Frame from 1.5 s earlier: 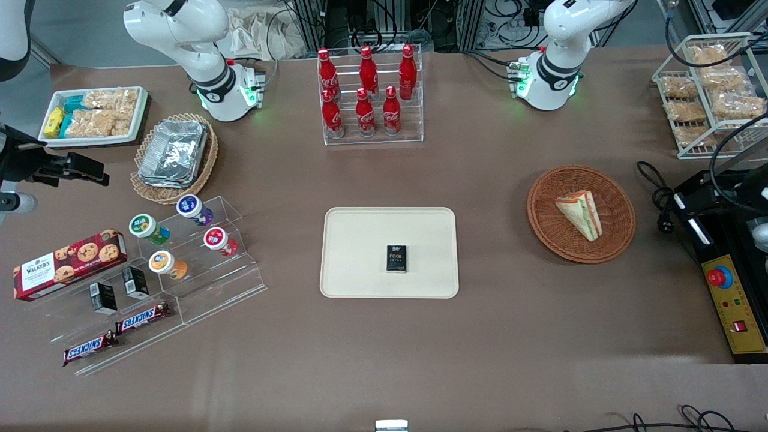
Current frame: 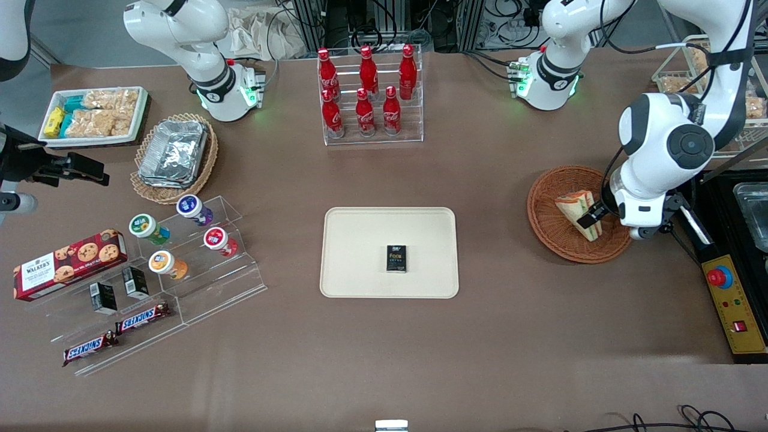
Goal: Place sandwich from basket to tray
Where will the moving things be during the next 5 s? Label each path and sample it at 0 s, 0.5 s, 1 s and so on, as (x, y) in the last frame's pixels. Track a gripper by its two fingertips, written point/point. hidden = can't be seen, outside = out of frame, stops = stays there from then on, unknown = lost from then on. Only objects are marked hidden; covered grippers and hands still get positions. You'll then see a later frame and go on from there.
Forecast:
wrapped triangular sandwich: (581, 214) (581, 214) (581, 214) (581, 214) (586, 212) (594, 209) (580, 212) (505, 222) (459, 242) (447, 252) (442, 257)
gripper: (583, 223)/(607, 201) (591, 218)/(611, 195) (584, 219)/(603, 197) (572, 217)/(589, 198) (573, 213)/(580, 205) (598, 201)/(605, 197) (570, 196)/(579, 194) (496, 205)/(504, 204) (452, 227)/(460, 226) (440, 241)/(447, 241) (429, 249)/(448, 249)

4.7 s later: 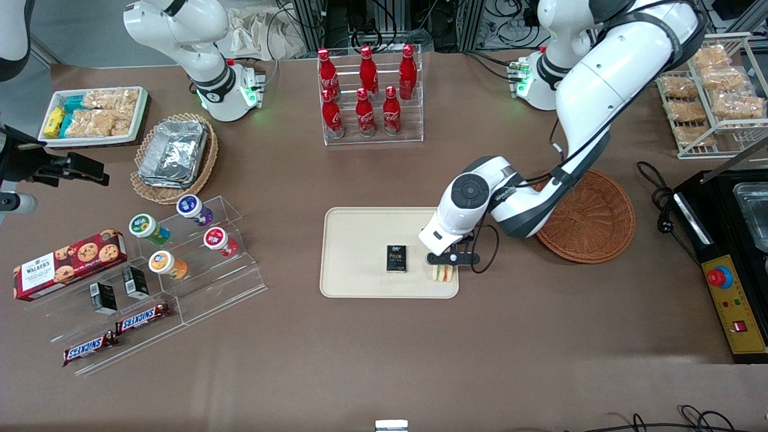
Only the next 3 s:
gripper: (438, 245)/(445, 245) (425, 252)/(452, 252) (447, 252)/(485, 245) (543, 237)/(586, 230) (587, 227)/(631, 219) (649, 212)/(699, 208) (672, 203)/(725, 202)

